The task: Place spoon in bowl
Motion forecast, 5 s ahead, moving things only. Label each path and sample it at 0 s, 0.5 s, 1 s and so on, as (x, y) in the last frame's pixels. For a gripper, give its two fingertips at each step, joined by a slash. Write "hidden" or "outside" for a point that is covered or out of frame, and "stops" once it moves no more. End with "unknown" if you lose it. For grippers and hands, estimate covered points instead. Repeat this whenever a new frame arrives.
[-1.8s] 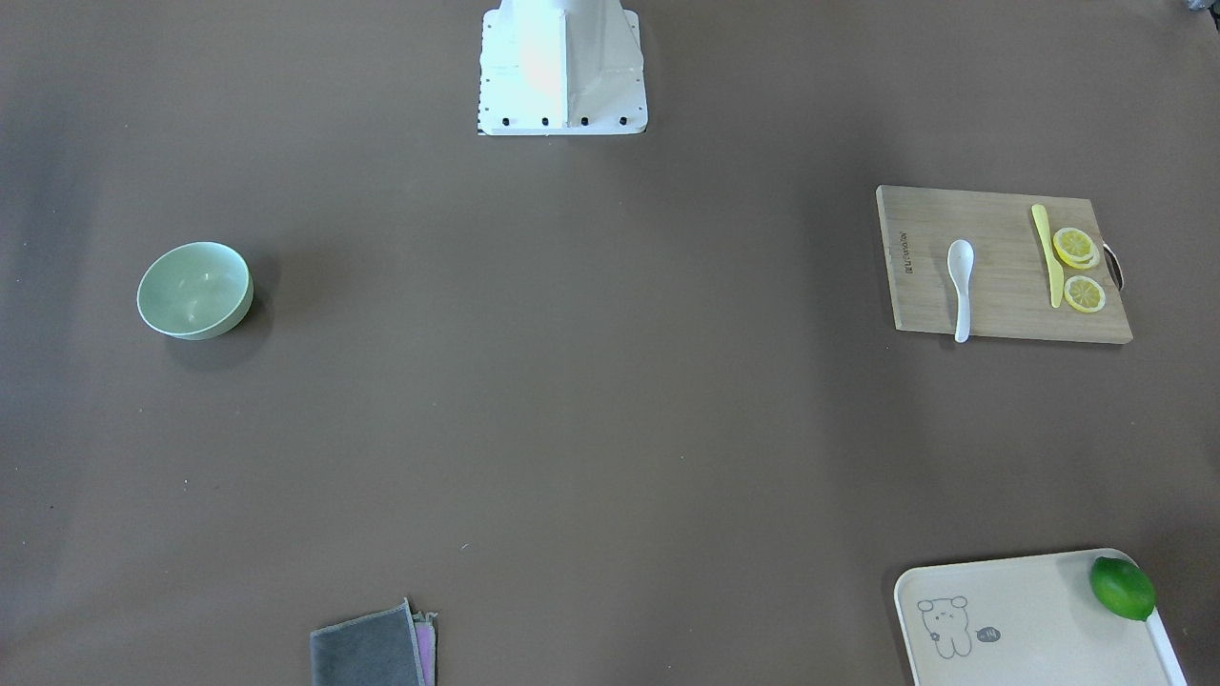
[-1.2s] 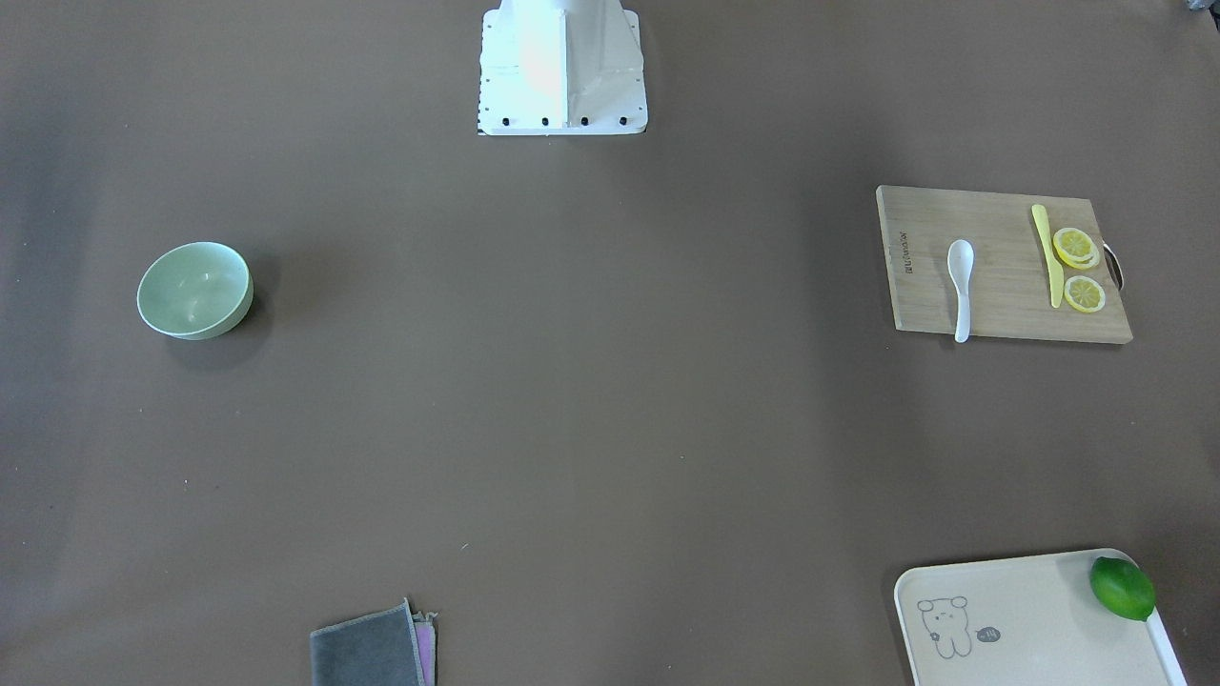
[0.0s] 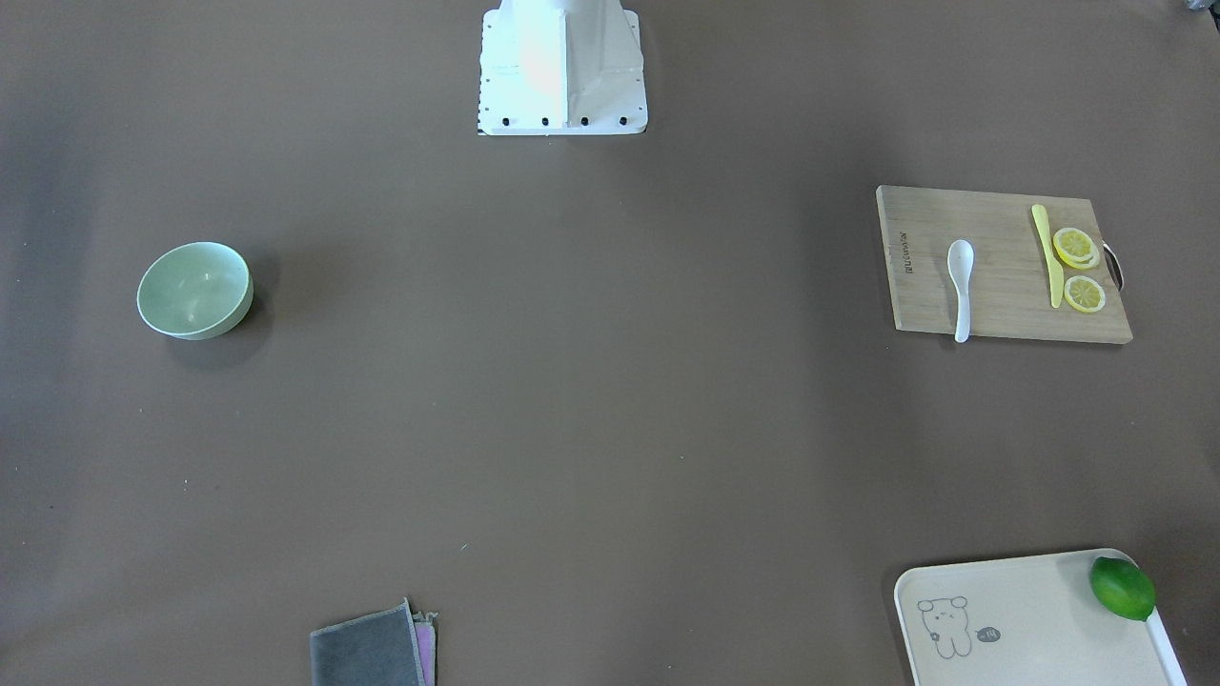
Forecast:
robot's left gripper: outside outside outside outside outside outside outside outside/(1161, 292) (1191, 314)/(1125, 297) stops
robot's right gripper: outside outside outside outside outside outside outside (57, 345)/outside (143, 321)/(72, 345) (152, 299)/(87, 320) (178, 296)/(115, 315)

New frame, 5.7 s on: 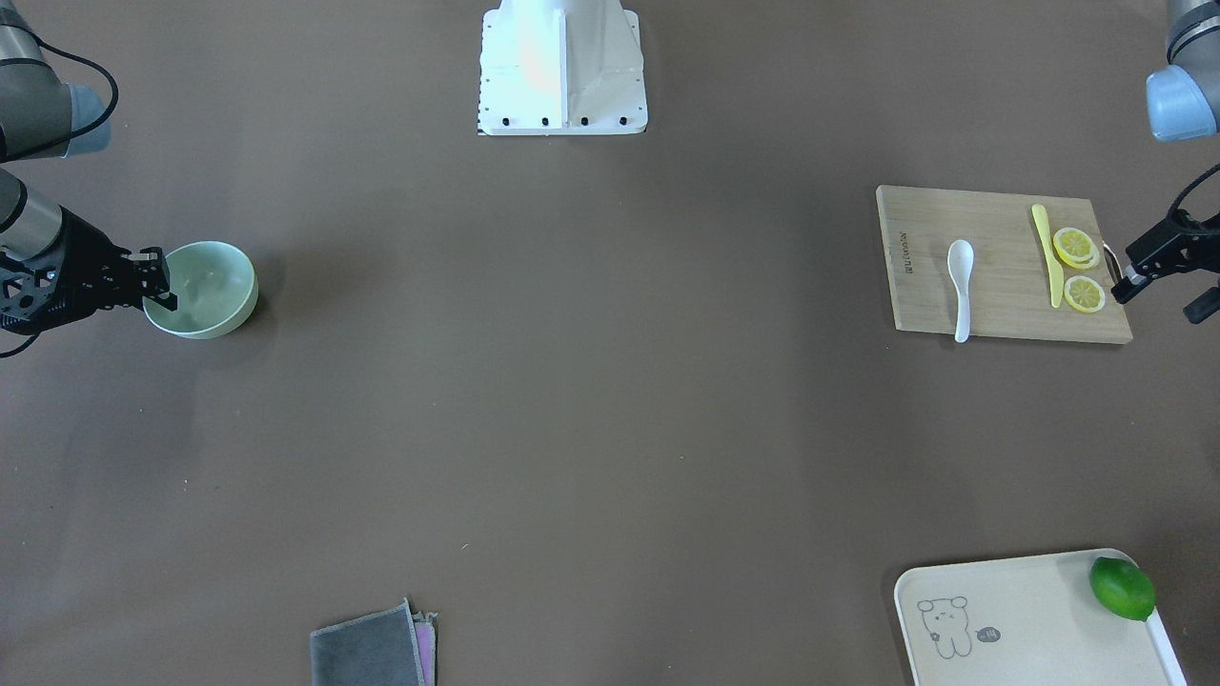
light green bowl: (200, 290) (314, 293) (429, 296) (543, 299) (569, 302) (591, 305) stops
robot's left gripper: (1187, 319)/(1120, 300) (1187, 320)/(1119, 301) (1188, 322)/(1121, 305) (1190, 336)/(1124, 319) (1190, 340)/(1125, 322) (1191, 345)/(1125, 327) (1185, 352)/(1119, 335) (1088, 350)/(1024, 336) (1021, 326)/(958, 314) (997, 314)/(940, 304) (982, 311)/(930, 302)
robot's right gripper: (180, 306)/(157, 314) (197, 318)/(194, 319) (348, 328)/(345, 329) (497, 315)/(494, 316) (534, 319)/(532, 319) (550, 314)/(544, 315) (565, 314)/(528, 319) (565, 304)/(496, 317) (500, 332)/(427, 345) (471, 341)/(398, 353) (467, 344)/(394, 355)

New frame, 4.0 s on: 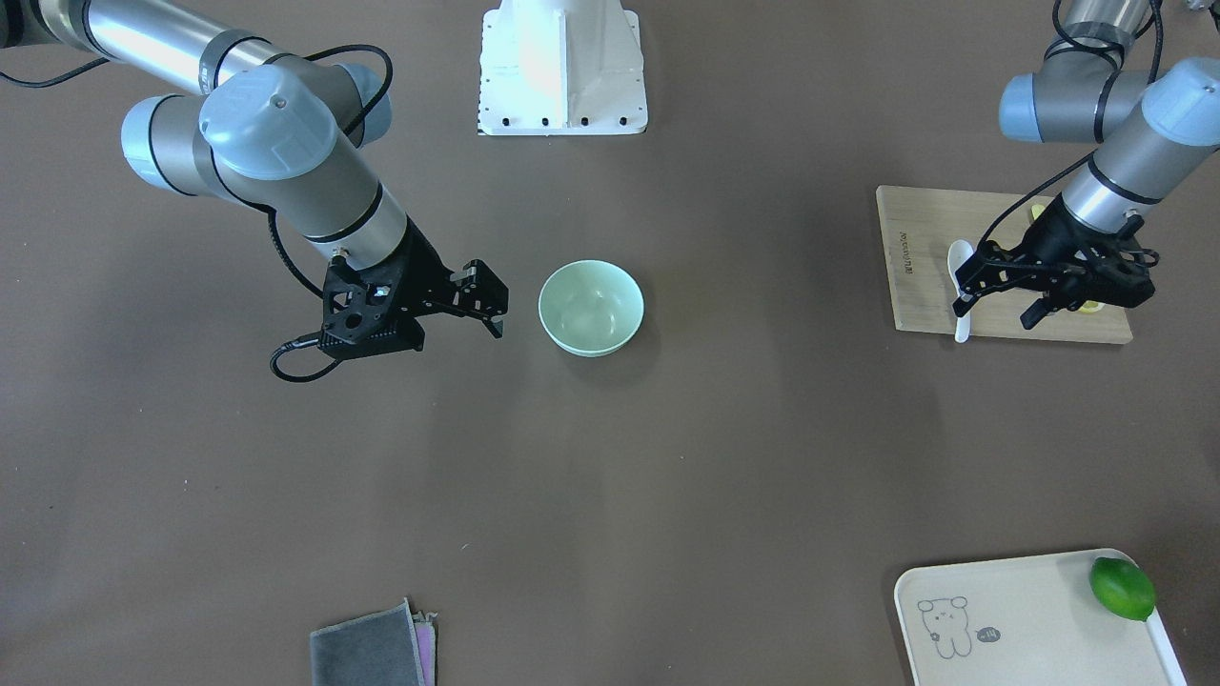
white spoon: (961, 288) (961, 288) (961, 288) (961, 288) (961, 288) (961, 288) (961, 288) (954, 284) (902, 289) (810, 303) (728, 308)
robot's left gripper: (1021, 326)/(958, 314) (997, 314)/(940, 304) (982, 311)/(930, 302) (981, 309)/(935, 301) (975, 309)/(936, 302) (975, 308)/(939, 302) (969, 307)/(942, 302) (961, 305)/(950, 303) (931, 291)/(921, 289) (819, 323)/(808, 320) (693, 343)/(682, 340)
robot's right gripper: (499, 332)/(427, 345) (471, 341)/(398, 353) (467, 344)/(394, 355) (468, 345)/(395, 356) (469, 345)/(396, 356) (469, 345)/(396, 356) (469, 344)/(397, 355) (470, 344)/(397, 354) (469, 344)/(396, 355) (454, 349)/(381, 360) (351, 337)/(277, 361)

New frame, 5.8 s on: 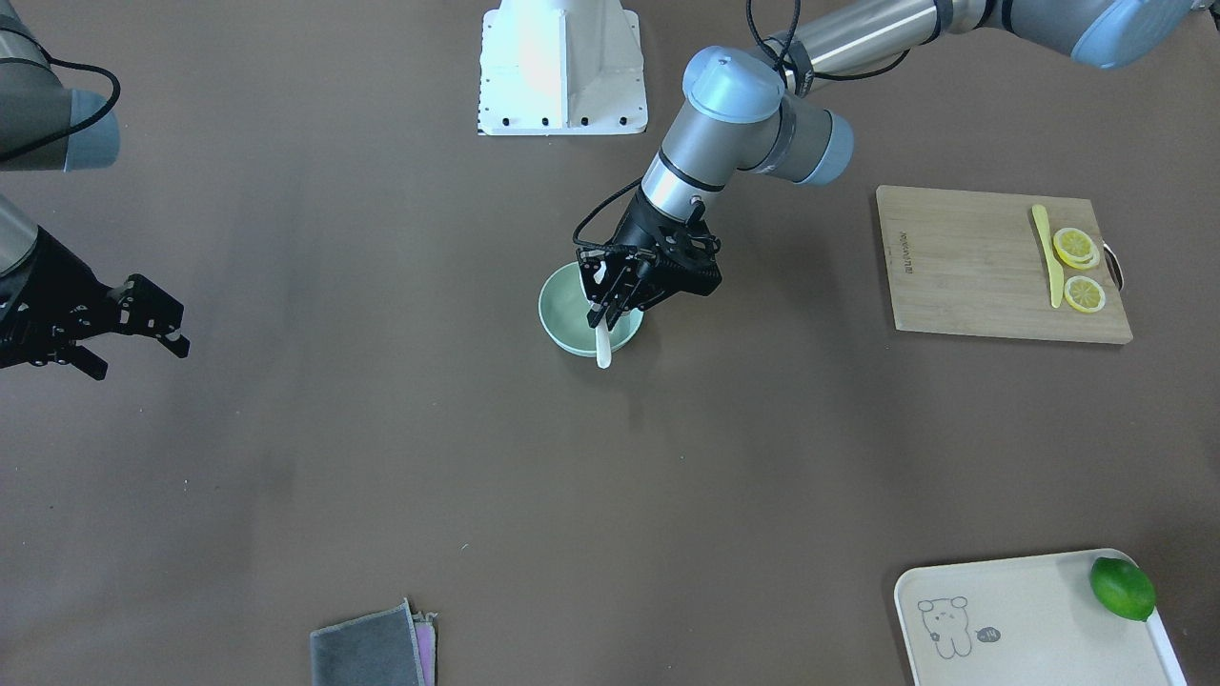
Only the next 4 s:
robot's left gripper: (603, 329)/(592, 327) (600, 325)/(588, 323) (665, 336)/(608, 325) (785, 355)/(712, 338) (1048, 360)/(959, 342) outside/(1206, 303) outside outside outside
robot's right gripper: (187, 352)/(110, 374) (154, 353)/(78, 372) (123, 343)/(48, 362) (68, 330)/outside outside outside outside outside outside

